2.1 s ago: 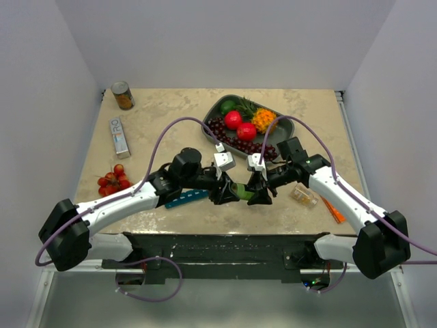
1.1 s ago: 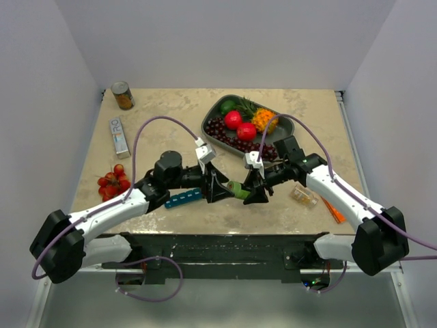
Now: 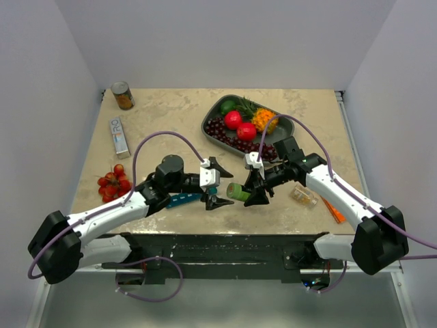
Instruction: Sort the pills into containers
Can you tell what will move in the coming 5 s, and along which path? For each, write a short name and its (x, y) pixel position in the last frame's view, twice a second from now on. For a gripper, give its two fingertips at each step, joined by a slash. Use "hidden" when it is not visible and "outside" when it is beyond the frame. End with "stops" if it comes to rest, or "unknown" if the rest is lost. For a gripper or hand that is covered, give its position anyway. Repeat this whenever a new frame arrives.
green pill bottle: (242, 193) (242, 191) (245, 184) (245, 182) (247, 188) (247, 191) (247, 191) stops
green bottle cap: (232, 191) (233, 188) (236, 180) (236, 177) (238, 185) (238, 188) (238, 188) (239, 187) stops
robot's left gripper: (233, 177)/(234, 201) (234, 184)/(235, 196) (233, 182)/(241, 182) (226, 181)/(240, 175) (206, 179)/(212, 204) (221, 183)/(223, 209) (236, 177)/(238, 204) (241, 181)/(242, 195) (240, 179)/(245, 188) (237, 181)/(250, 183) (227, 169)/(241, 179)
robot's right gripper: (244, 203)/(242, 191) (244, 203)/(242, 190) (245, 195)/(245, 183) (246, 192)/(247, 181) (248, 199)/(247, 186) (249, 202)/(247, 189) (249, 202)/(246, 189) (249, 203)/(247, 190) (249, 202)/(247, 190) (249, 200)/(248, 188) (249, 198)/(248, 186)

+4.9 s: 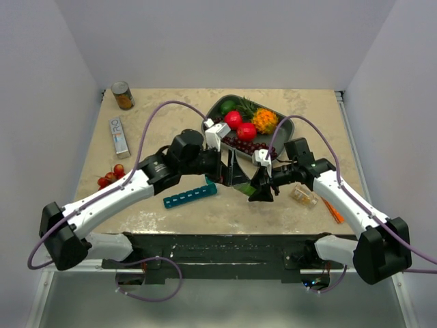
robot's left gripper: (233, 174)/(249, 180) (212, 172)/(222, 194) (224, 178)/(228, 205) (229, 179)/(232, 207) (238, 176)/(240, 204) (243, 180)/(244, 199) (242, 185)/(244, 198) (241, 185)/(249, 190) (240, 190)/(251, 185) (239, 191)/(248, 183) (240, 192)/(250, 182)

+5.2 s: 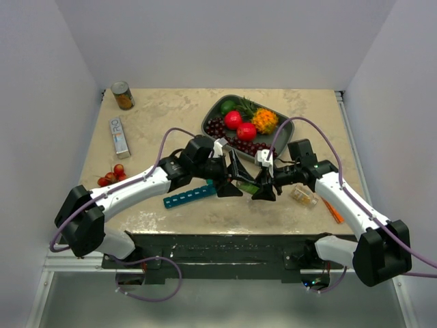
green pill bottle: (250, 187) (250, 186) (250, 185) (250, 186) (250, 187) (250, 188) (250, 188) (252, 187) (252, 186) (252, 175) (253, 157)
robot's left gripper: (243, 193)/(255, 182) (235, 191)/(249, 183) (217, 199)/(229, 206) (212, 174)/(222, 196) (228, 176)/(232, 201) (244, 174)/(246, 197) (245, 175)/(246, 196) (246, 178)/(246, 193) (245, 180)/(253, 183) (226, 178)/(236, 175) (175, 164)/(186, 164)
robot's right gripper: (251, 197)/(252, 184) (251, 197)/(251, 184) (251, 197)/(251, 184) (252, 197)/(252, 184) (252, 198)/(251, 186) (252, 198)/(251, 186) (252, 199)/(251, 186) (252, 199)/(251, 187) (253, 197)/(254, 185) (253, 196)/(253, 183) (253, 173)/(255, 160)

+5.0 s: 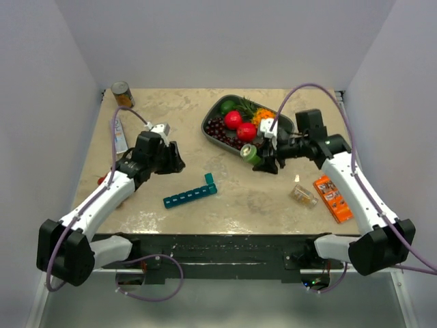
green pill bottle: (253, 156) (259, 142) (262, 132) (284, 93) (291, 93) (259, 134) (233, 171) (225, 183) (225, 184) stops
robot's left gripper: (172, 166)/(184, 165) (158, 177)/(170, 176) (152, 174)/(172, 173) (148, 163)/(169, 163) (151, 164)/(172, 165) (159, 163)/(179, 166) (163, 163)/(182, 167) (160, 164)/(179, 168) (146, 165)/(169, 166) (141, 165)/(165, 165) (141, 164)/(165, 164)
robot's right gripper: (253, 168)/(255, 155) (257, 154)/(262, 140) (259, 146)/(266, 134) (275, 94)/(288, 89) (292, 90)/(306, 81) (246, 171)/(249, 157) (239, 176)/(236, 164) (229, 195)/(228, 184) stops

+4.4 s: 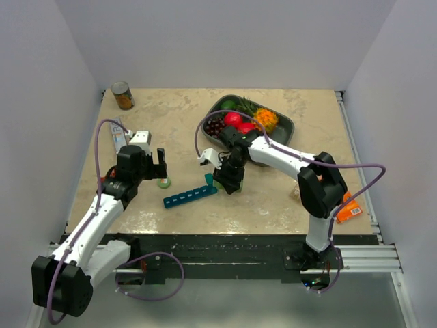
green pill bottle: (228, 184) (228, 186) (228, 187) (228, 187) (227, 186) (227, 186) (227, 187) (227, 187) (227, 186) (226, 181) (226, 168)
robot's left gripper: (141, 165)/(165, 165) (141, 164)/(165, 164) (141, 164)/(165, 164) (141, 164)/(165, 164) (141, 164)/(165, 164) (138, 163)/(163, 162) (137, 162)/(162, 162) (137, 162)/(161, 162) (136, 161)/(161, 161) (139, 158)/(163, 158) (173, 155)/(188, 158)
robot's right gripper: (229, 192)/(231, 182) (228, 195)/(231, 185) (229, 195)/(231, 184) (229, 194)/(231, 183) (229, 193)/(231, 182) (229, 193)/(231, 181) (229, 195)/(230, 183) (230, 194)/(230, 182) (229, 194)/(230, 183) (226, 189)/(228, 177) (231, 179)/(231, 166)

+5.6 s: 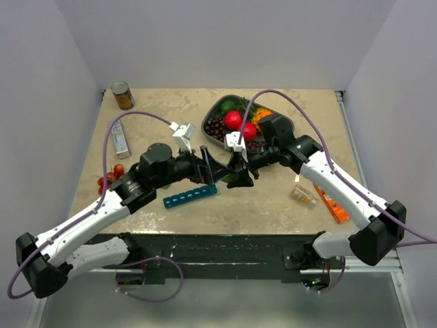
green pill bottle: (230, 175) (229, 175) (229, 174) (228, 173) (248, 138) (279, 85) (243, 139) (224, 173) (222, 180) (224, 183) (225, 185)
robot's left gripper: (215, 166)/(231, 170) (222, 170)/(230, 171) (219, 169)/(228, 170) (219, 169)/(228, 169) (192, 147)/(209, 151) (160, 154)/(182, 157) (163, 160)/(187, 165) (145, 161)/(171, 163) stops
robot's right gripper: (227, 185)/(225, 171) (228, 184)/(226, 171) (226, 183)/(224, 170) (226, 183)/(224, 170) (234, 167)/(234, 155) (260, 109)/(260, 94) (241, 151)/(242, 138) (227, 185)/(227, 173) (226, 191)/(226, 180) stops

